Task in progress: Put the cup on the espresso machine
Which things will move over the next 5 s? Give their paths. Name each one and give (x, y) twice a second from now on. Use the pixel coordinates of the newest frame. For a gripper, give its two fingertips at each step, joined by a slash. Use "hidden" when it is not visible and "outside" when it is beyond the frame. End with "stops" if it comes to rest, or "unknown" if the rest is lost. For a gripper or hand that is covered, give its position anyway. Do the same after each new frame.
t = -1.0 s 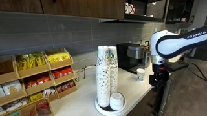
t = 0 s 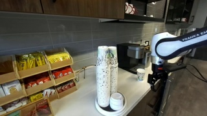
gripper: (162, 85)/(153, 89) (158, 83)/(150, 86) (153, 82)/(146, 85) (150, 79)/(143, 81) (150, 77)/(143, 79) (149, 75)/(142, 76) (148, 73)/(142, 75) (148, 73)/(142, 75) (148, 73)/(142, 75) (147, 73)/(141, 76) (145, 73)/(139, 75)

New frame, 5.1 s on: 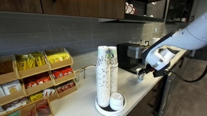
patterned white paper cup: (140, 74) (140, 74) (140, 73) (140, 70) (140, 68) (140, 66) stops
gripper: (145, 73)/(139, 75) (145, 75)/(139, 77) (142, 75)/(137, 76) (142, 71)/(139, 71) (140, 69)/(139, 69) (139, 67)/(138, 68) (139, 66)/(137, 66) (139, 66)/(136, 66) (141, 66)/(135, 67) (145, 67)/(139, 69) (148, 70)/(142, 72)

